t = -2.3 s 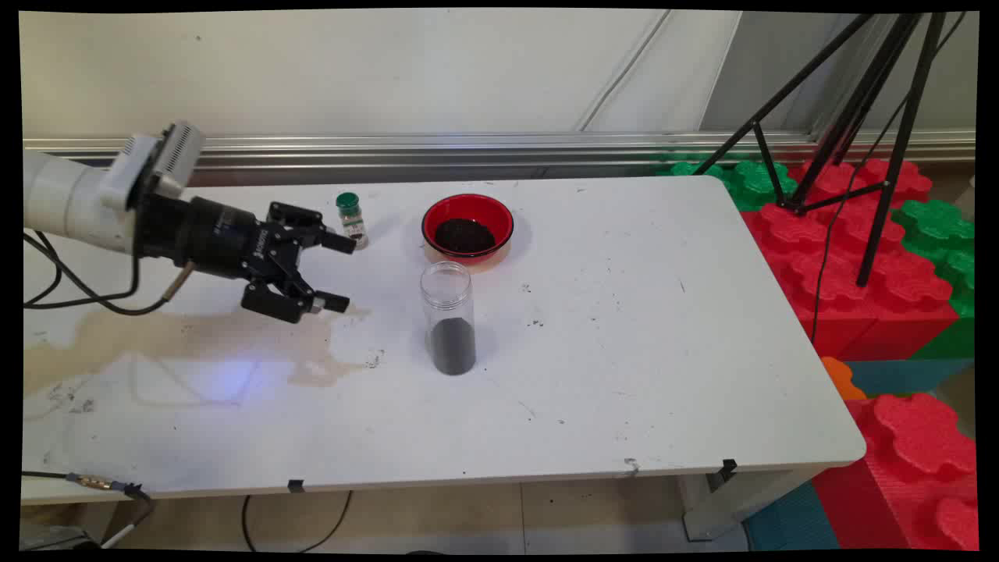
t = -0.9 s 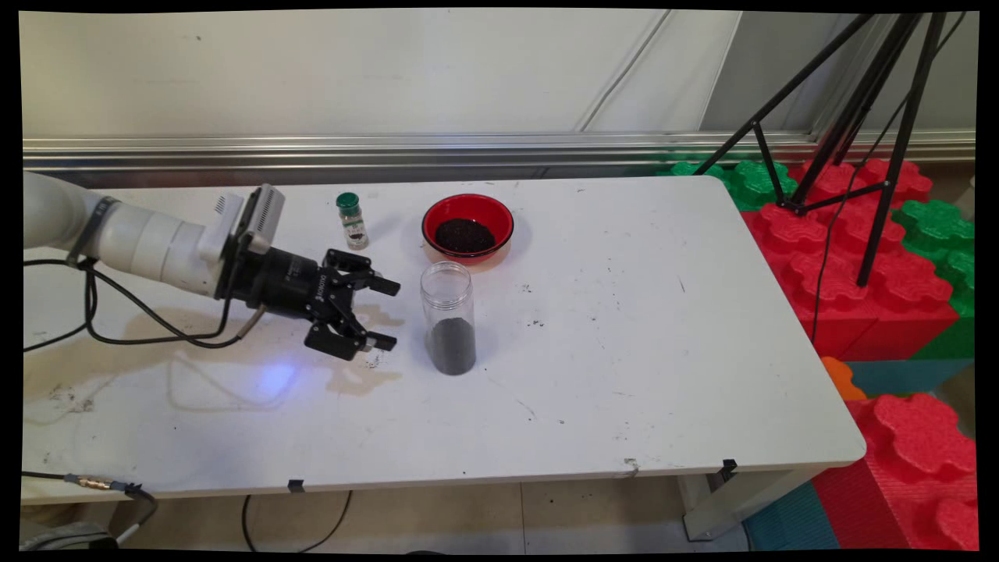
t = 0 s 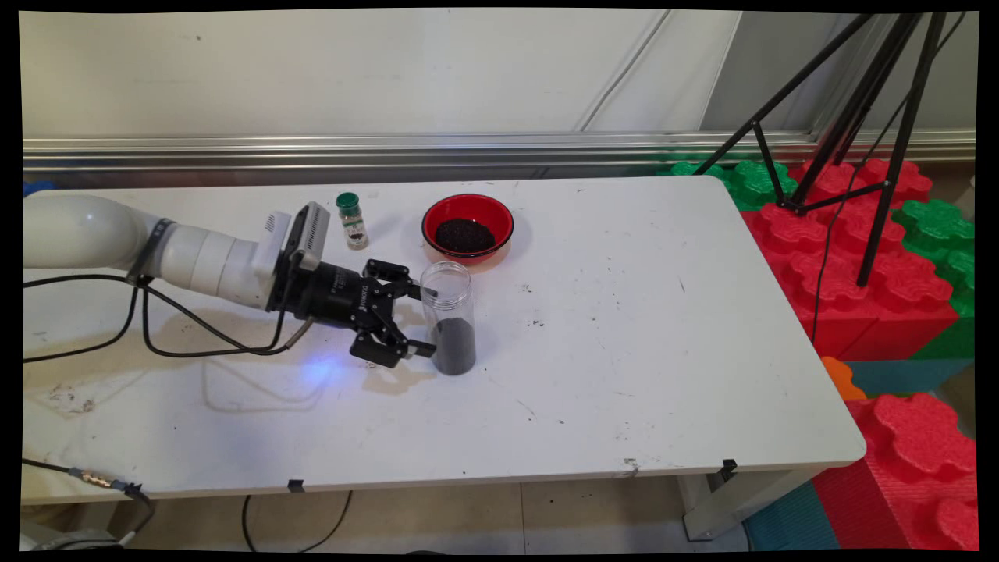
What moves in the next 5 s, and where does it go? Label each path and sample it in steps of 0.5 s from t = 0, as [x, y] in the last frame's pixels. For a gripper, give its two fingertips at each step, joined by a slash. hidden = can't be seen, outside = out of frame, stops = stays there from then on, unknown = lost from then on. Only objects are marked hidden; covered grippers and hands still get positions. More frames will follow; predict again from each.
clear plastic jar with dark grains: [450, 318] [450, 318] [450, 317] [452, 309] [453, 300] [456, 287] [463, 272] [470, 260] [481, 253] [489, 247] [490, 241]
black two-finger gripper: [434, 351]/[437, 297] [444, 355]/[447, 301] [453, 356]/[456, 304] [457, 344]/[459, 300] [461, 331]/[462, 297] [466, 316]/[466, 288] [473, 301]/[472, 277] [483, 287]/[481, 269] [500, 278]/[496, 267] [512, 265]/[507, 261] [513, 252]/[507, 257]

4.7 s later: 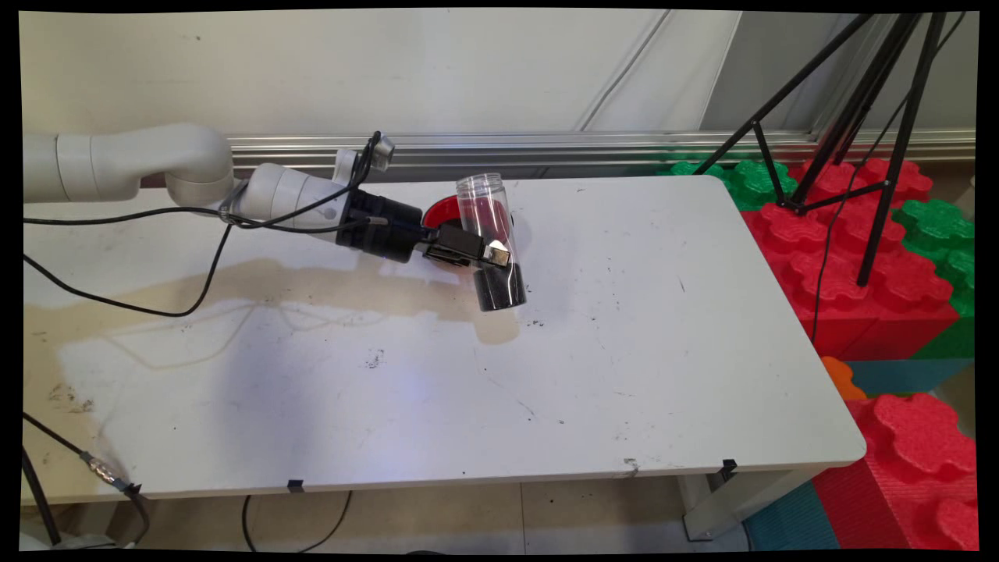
clear plastic jar with dark grains: [490, 244] [490, 238] [487, 233] [488, 230] [494, 228] [501, 226] [507, 224] [511, 223] [515, 221] [517, 217] [517, 211]
black two-finger gripper: [515, 256]/[509, 258] [512, 248]/[505, 256] [507, 237]/[501, 254] [509, 230]/[502, 252] [515, 223]/[507, 250] [522, 217]/[513, 249] [527, 212]/[518, 247] [531, 206]/[521, 245] [534, 201]/[524, 242] [536, 196]/[527, 238] [537, 189]/[528, 233]

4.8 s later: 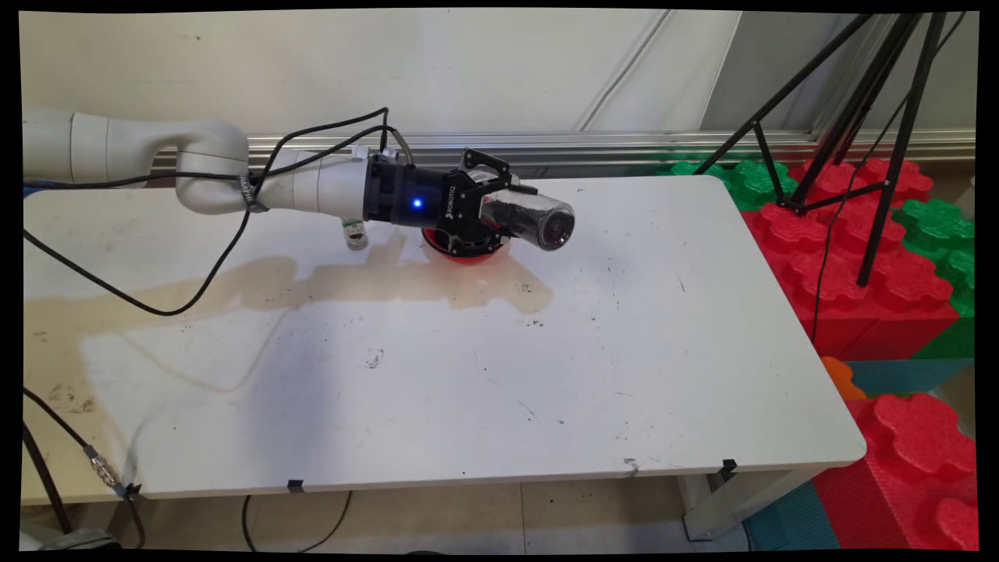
clear plastic jar with dark grains: [517, 214] [518, 207] [520, 201] [520, 196] [520, 192] [519, 192] [517, 192] [514, 194] [510, 199] [504, 205] [496, 209]
black two-finger gripper: [537, 192]/[528, 236] [537, 185]/[528, 229] [537, 177]/[529, 223] [537, 174]/[530, 219] [537, 170]/[531, 215] [536, 169]/[530, 215] [533, 170]/[527, 215] [531, 173]/[525, 218] [528, 178]/[521, 222] [524, 189]/[515, 229] [516, 201]/[508, 234]

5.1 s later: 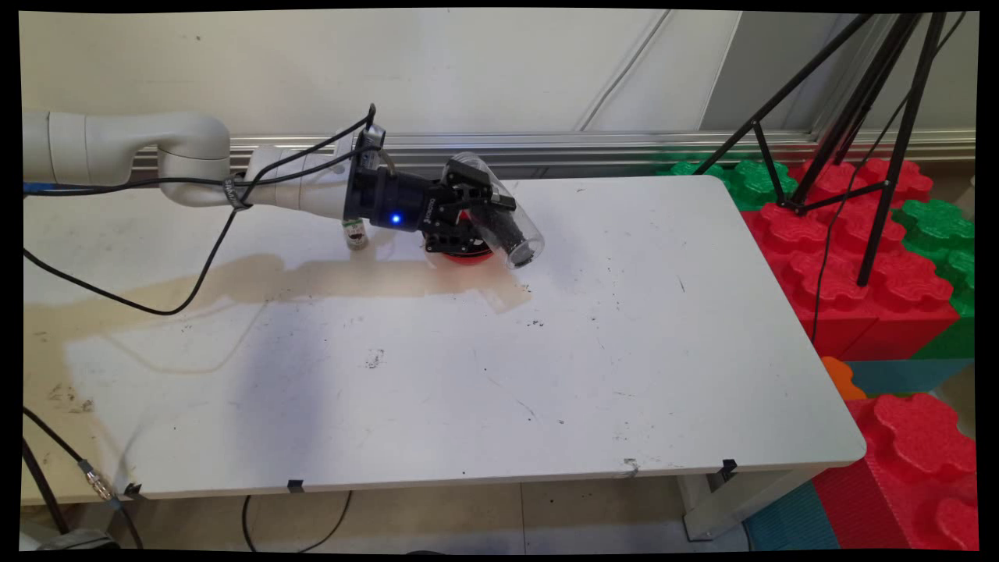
clear plastic jar with dark grains: [495, 209] [488, 211] [480, 218] [472, 226] [464, 236] [453, 261] [443, 287] [442, 296] stops
black two-finger gripper: [515, 203]/[507, 234] [509, 216]/[501, 236] [500, 232]/[494, 240] [491, 248]/[486, 244] [481, 266]/[478, 251] [467, 294]/[464, 271] [453, 322]/[451, 291] [451, 328]/[450, 298] [452, 328]/[450, 295] [450, 329]/[448, 289] [450, 329]/[446, 286]

